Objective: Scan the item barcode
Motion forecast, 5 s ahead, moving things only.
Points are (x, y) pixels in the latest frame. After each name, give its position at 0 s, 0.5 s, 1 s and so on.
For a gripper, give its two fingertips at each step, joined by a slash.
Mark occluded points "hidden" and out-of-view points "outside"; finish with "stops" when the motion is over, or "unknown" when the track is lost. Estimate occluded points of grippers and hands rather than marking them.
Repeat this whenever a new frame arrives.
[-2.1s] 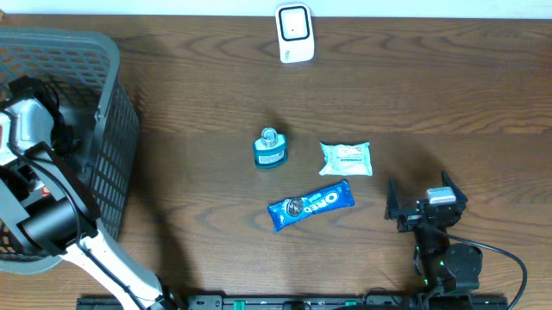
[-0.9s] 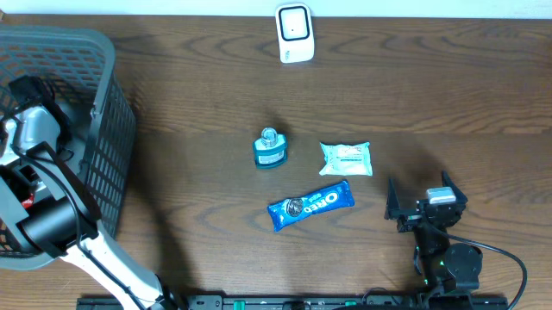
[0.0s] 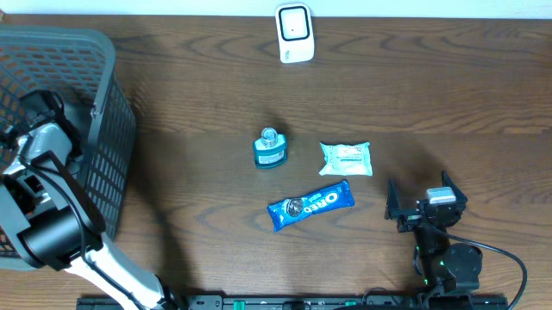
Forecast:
red coffee stick sachet: hidden hidden hidden hidden hidden hidden hidden (71, 183) hidden (73, 176) (75, 172)
robot's left gripper: (47, 169)/(48, 167) (46, 176)/(69, 147) (33, 168)/(34, 166) (26, 172)/(26, 171) (31, 180)/(32, 179) (35, 180)/(36, 179) (73, 160)/(75, 153) (79, 176)/(97, 141) (70, 181)/(96, 150) (78, 163)/(79, 162) (54, 150)/(55, 148)

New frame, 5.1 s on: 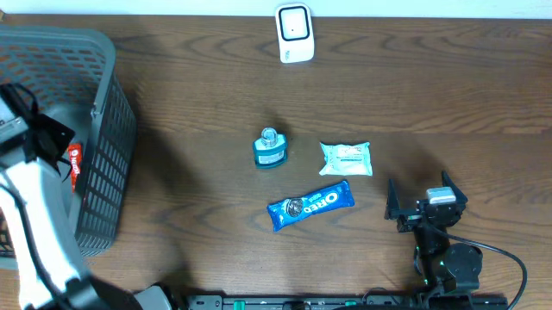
robot's left gripper: (47, 145)/(47, 143) (47, 135)/(48, 134) (57, 131)/(58, 130) (55, 120)/(56, 119) (53, 118)/(53, 116) (82, 110)/(83, 109) (118, 93)/(119, 92) (31, 120)/(67, 82) (32, 162)/(76, 136) (38, 174)/(82, 155) (67, 180)/(107, 164)

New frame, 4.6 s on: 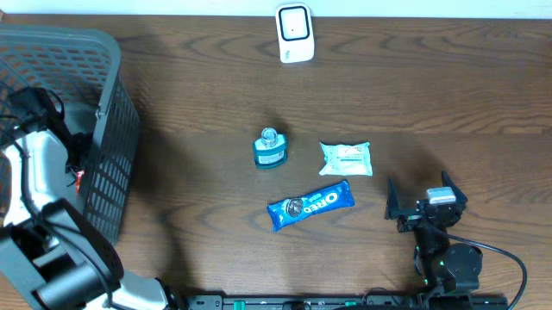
red coffee stick sachet: (78, 174) (86, 175) (90, 178) (47, 158) (82, 116) (177, 132) (223, 166) (232, 184) (238, 191) (241, 194) (241, 194)
robot's left gripper: (47, 176)/(90, 158) (68, 178)/(107, 162) (88, 167)/(89, 167) (4, 122)/(5, 121) (58, 92)/(60, 91) (189, 118)/(190, 118) (230, 160)/(231, 159) (225, 174)/(227, 174) (223, 186)/(249, 177) (213, 185)/(247, 172) (173, 136)/(213, 119)

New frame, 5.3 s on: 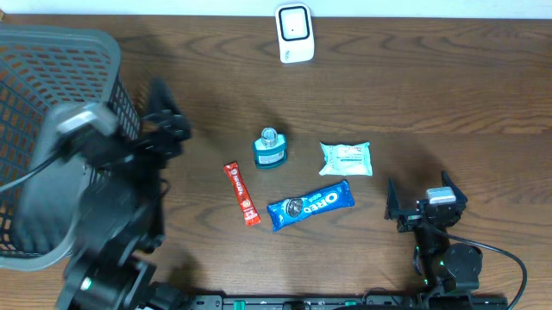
robot's left gripper: (105, 102)/(148, 78) (19, 102)/(83, 65) outside/(54, 72) outside outside outside outside outside outside outside outside
robot's right gripper: (391, 178)/(439, 172) (391, 178)/(439, 172) (391, 178)/(439, 172) (391, 178)/(439, 172) (392, 178)/(441, 172) (383, 180)/(429, 172) (357, 190)/(393, 162) (349, 149)/(372, 113) (345, 123)/(367, 78) (310, 124)/(325, 72) (291, 142)/(295, 97)

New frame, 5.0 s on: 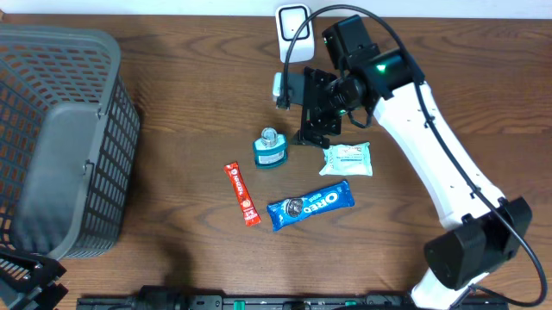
teal mouthwash bottle: (270, 149) (270, 149) (270, 149) (268, 149) (263, 151) (247, 155) (228, 158) (228, 156) (242, 137) (272, 105) (316, 62)
robot's left gripper: outside outside outside outside outside outside outside outside outside outside/(30, 215) outside/(56, 216)
robot's right gripper: (291, 142)/(295, 97) (278, 164)/(273, 123) (273, 161)/(267, 121) (263, 150)/(261, 126) (255, 150)/(255, 138) (230, 145)/(235, 136) (217, 148)/(220, 144) (220, 143)/(223, 139) (231, 129)/(236, 121) (263, 94)/(271, 85) (303, 49)/(312, 39)

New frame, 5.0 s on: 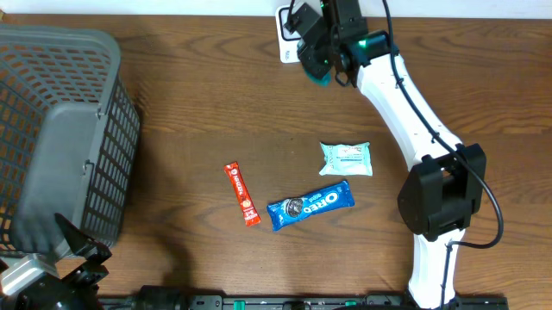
teal mouthwash bottle: (316, 62) (317, 28) (308, 25) (310, 23) (337, 34) (400, 62) (486, 95) (537, 125) (549, 127) hidden hidden
robot's left gripper: outside/(56, 216) (15, 259)/(72, 223) (15, 259)/(72, 223) (15, 259)/(72, 223) (15, 259)/(72, 223) (15, 259)/(72, 223) (15, 259)/(72, 223) (15, 259)/(72, 223) (11, 251)/(69, 215) (43, 196)/(97, 172) (81, 173)/(127, 157)
robot's right gripper: (303, 49)/(312, 39) (309, 4)/outside (293, 11)/(302, 2) (286, 6)/outside (307, 25)/(315, 18) (382, 46)/(394, 41) (494, 73)/(509, 73) outside (544, 104)/outside (502, 54)/outside (398, 45)/(441, 46)

